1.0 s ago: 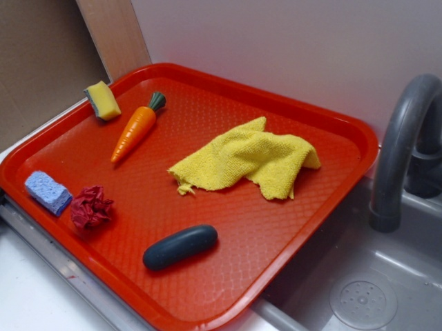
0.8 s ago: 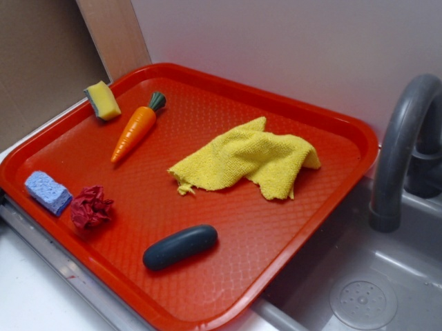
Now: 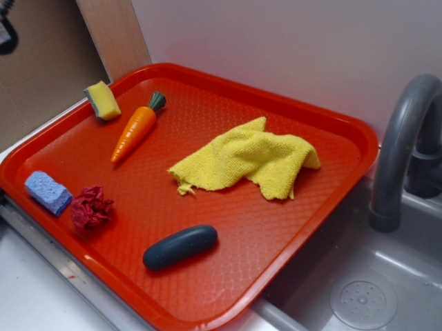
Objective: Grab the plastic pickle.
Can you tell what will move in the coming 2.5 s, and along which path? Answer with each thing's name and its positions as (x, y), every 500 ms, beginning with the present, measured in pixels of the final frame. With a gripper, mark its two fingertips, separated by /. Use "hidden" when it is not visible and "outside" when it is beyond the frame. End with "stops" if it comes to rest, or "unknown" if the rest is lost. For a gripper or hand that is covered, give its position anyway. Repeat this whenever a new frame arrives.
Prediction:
dark green plastic pickle: (180, 247) (180, 247) (180, 247) (166, 237) (153, 226) (139, 216)
robot's right gripper: outside (68, 84)/(69, 116) (117, 174)/(117, 214) (153, 228)/(152, 275) (168, 252)/(170, 297) (147, 239)/(154, 273)

